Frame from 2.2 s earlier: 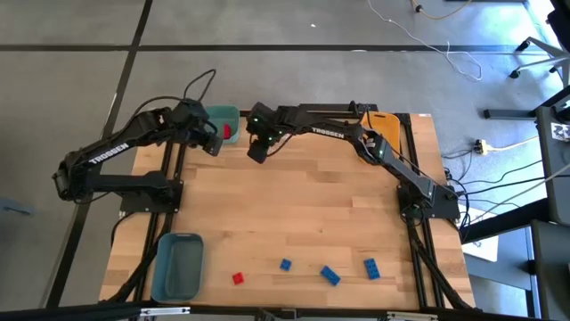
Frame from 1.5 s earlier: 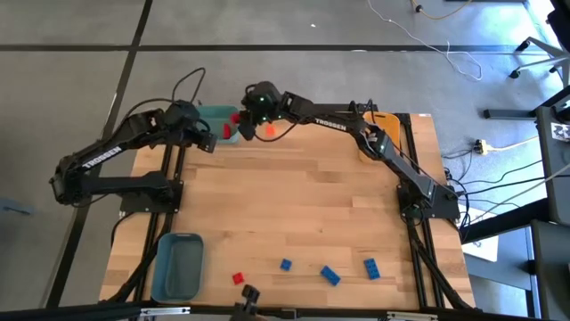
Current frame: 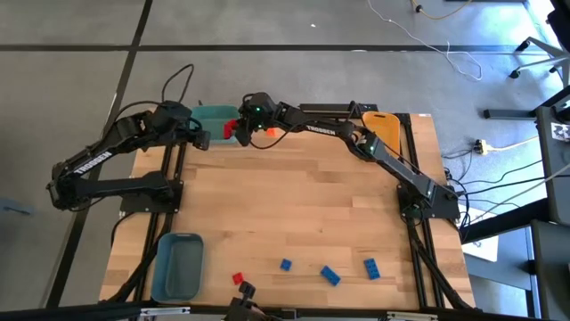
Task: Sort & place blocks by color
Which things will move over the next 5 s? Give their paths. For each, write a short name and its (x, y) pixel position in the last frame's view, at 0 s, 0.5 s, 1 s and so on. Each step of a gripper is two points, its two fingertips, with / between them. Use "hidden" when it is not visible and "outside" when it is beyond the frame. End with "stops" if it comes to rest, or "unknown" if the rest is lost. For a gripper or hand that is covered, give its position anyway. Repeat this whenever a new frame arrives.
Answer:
long red block: (226, 131) (226, 131) (216, 134) stops
robot's left gripper: (199, 132)/(207, 134) (200, 133)/(208, 136) (200, 133)/(208, 135) (200, 133)/(208, 137) (205, 145)/(211, 151) (207, 173)/(205, 181) (213, 184)/(212, 193) (221, 220)/(221, 231) (226, 256)/(229, 267) (231, 270)/(233, 281) (239, 273)/(242, 284)
robot's right gripper: (232, 127)/(235, 122) (232, 126)/(234, 121) (228, 125)/(232, 118) (225, 131)/(225, 124) (252, 141)/(252, 131) (295, 154)/(299, 144) (302, 171)/(304, 160) (310, 176)/(310, 164) (320, 171)/(318, 158) stops

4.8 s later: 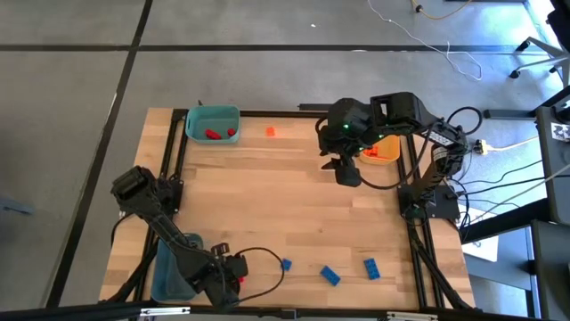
small red block: (238, 278) hidden hidden hidden hidden hidden hidden hidden hidden hidden (224, 122)
robot's left gripper: (237, 272)/(239, 283) (239, 272)/(242, 283) (238, 270)/(240, 281) (240, 267)/(243, 277) (241, 266)/(244, 276) (239, 263)/(242, 271) (238, 235)/(242, 242) (230, 186)/(236, 192) (228, 142)/(234, 147) (226, 115)/(232, 118) (226, 118)/(232, 121)

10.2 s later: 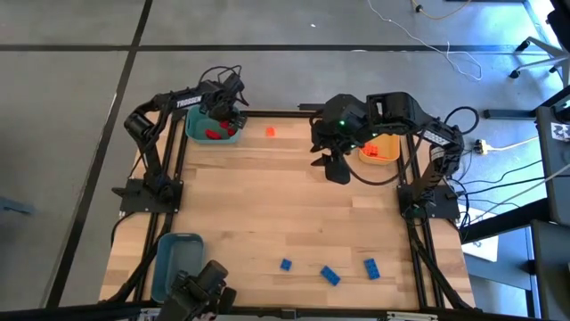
robot's left gripper: (224, 121)/(232, 123) (229, 120)/(236, 122) (230, 120)/(237, 123) (236, 115)/(242, 120) (241, 135)/(245, 141) (249, 154)/(251, 162) (250, 161)/(252, 170) stops
robot's right gripper: (312, 166)/(312, 153) (310, 166)/(310, 153) (310, 166)/(310, 153) (317, 168)/(321, 159) (346, 194)/(352, 185) (384, 230)/(392, 223) (370, 260)/(379, 256) (368, 269)/(377, 265) (366, 266)/(375, 262) stops

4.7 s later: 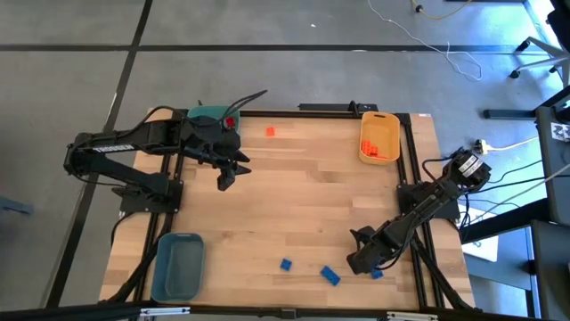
long blue block: (373, 268) (362, 256) (351, 243) (317, 191) (303, 158) (297, 138) (290, 134) (283, 137) stops
robot's left gripper: (250, 161)/(252, 171) (250, 161)/(251, 171) (250, 162)/(251, 171) (245, 167)/(246, 177) (250, 167)/(252, 176) (267, 167)/(270, 177) (267, 154)/(270, 163) (276, 146)/(281, 156) (276, 142)/(282, 151) (278, 136)/(283, 146) (280, 139)/(282, 142)
robot's right gripper: (368, 264)/(375, 261) (361, 257)/(368, 253) (344, 240)/(349, 236) (309, 200)/(314, 195) (297, 155)/(303, 150) (291, 141)/(297, 135) (284, 130)/(290, 123) (273, 139)/(279, 131) stops

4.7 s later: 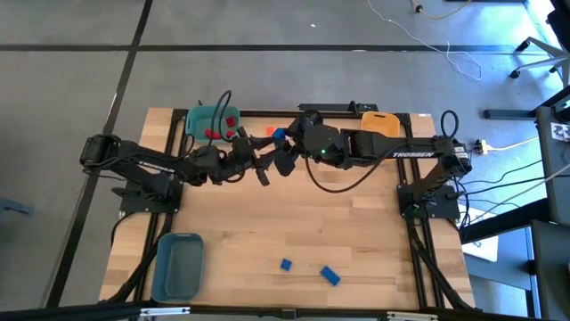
long blue block: (280, 136) (281, 136) (279, 137) (265, 150) (232, 179) (195, 229) (188, 253) (186, 260) hidden hidden (186, 260)
robot's left gripper: (278, 136)/(283, 145) (280, 140)/(282, 142) (281, 143)/(282, 146) (264, 153)/(266, 156) (231, 183)/(232, 186) (186, 233)/(187, 235) (177, 260)/(178, 263) (180, 260)/(180, 263) (180, 257)/(182, 265) (184, 254)/(188, 261) (216, 227)/(218, 234)
robot's right gripper: (272, 141)/(278, 133) (273, 140)/(279, 133) (270, 143)/(280, 131) (274, 140)/(283, 124) (287, 149)/(294, 132) (287, 153)/(293, 136) (287, 154)/(293, 136) (287, 153)/(293, 136) (287, 153)/(294, 136) (313, 189)/(318, 175) (342, 223)/(349, 210)

